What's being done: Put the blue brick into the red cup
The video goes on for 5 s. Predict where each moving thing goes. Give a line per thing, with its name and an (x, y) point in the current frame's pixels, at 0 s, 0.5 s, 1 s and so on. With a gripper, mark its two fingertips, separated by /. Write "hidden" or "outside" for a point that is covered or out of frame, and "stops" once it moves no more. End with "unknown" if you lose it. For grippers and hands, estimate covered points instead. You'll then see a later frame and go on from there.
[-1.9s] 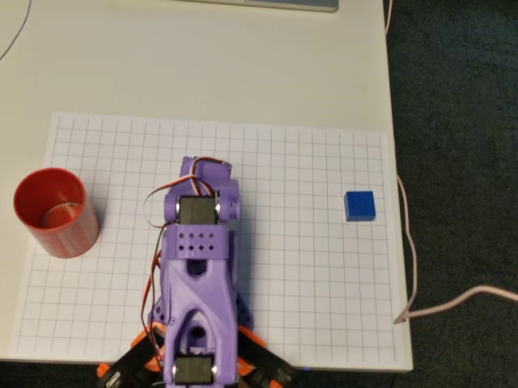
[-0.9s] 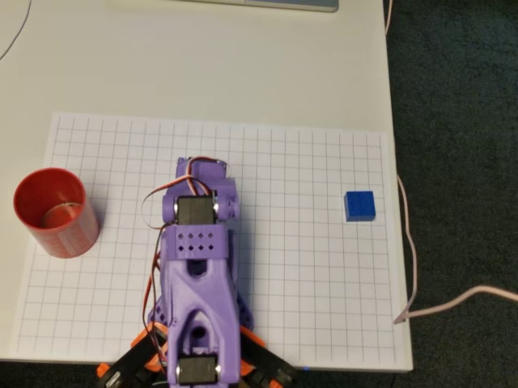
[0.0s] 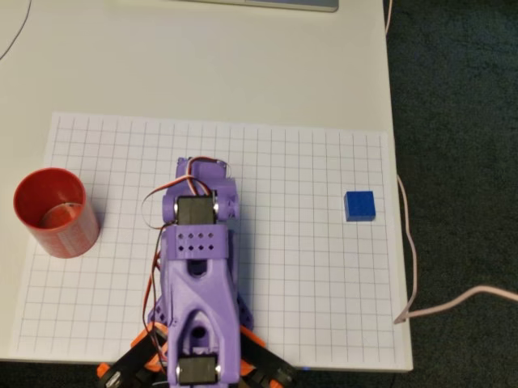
blue brick: (359, 206) (359, 206) (359, 206) (359, 206) (359, 206) (359, 206) (359, 206) (359, 206) (359, 206) (348, 207) hidden
gripper: (201, 183)/(201, 183) (210, 147)/(210, 147) (211, 77)/(211, 77) (292, 92)/(292, 92) (372, 148)/(372, 148) (360, 182)/(360, 182) (353, 188)/(353, 188) (342, 191)/(417, 194) (339, 196)/(420, 199) (334, 206)/(364, 208) (337, 208)/(357, 210)

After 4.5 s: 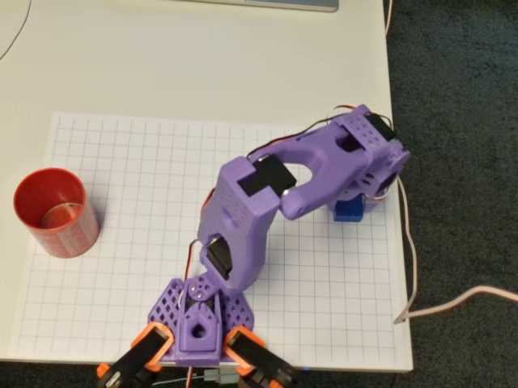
blue brick: (348, 207) hidden hidden hidden hidden (14, 174) (23, 181) (32, 187) (37, 189) (43, 207) (50, 226)
gripper: (334, 206)/(364, 208) (337, 208)/(357, 210) (388, 174)/(410, 171) (343, 78)/(360, 61) (151, 46)/(155, 21) (23, 154)/(13, 127) (46, 190)/(33, 165) (58, 211)/(46, 187) (52, 204)/(41, 179) (52, 202)/(24, 131) (56, 197)/(18, 96)

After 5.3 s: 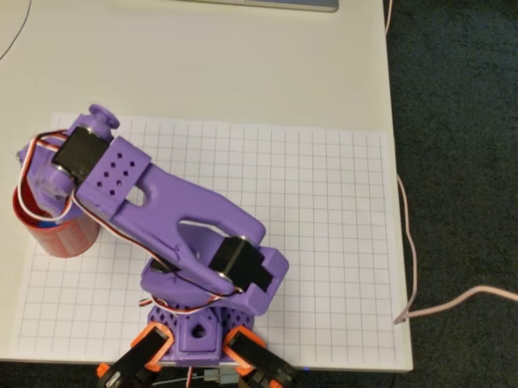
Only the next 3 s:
gripper: (52, 203)/(40, 175) (60, 150)/(60, 150) (201, 20)/(201, 20) (204, 56)/(204, 56) (203, 114)/(203, 114) (203, 183)/(203, 183) (203, 180)/(203, 180)

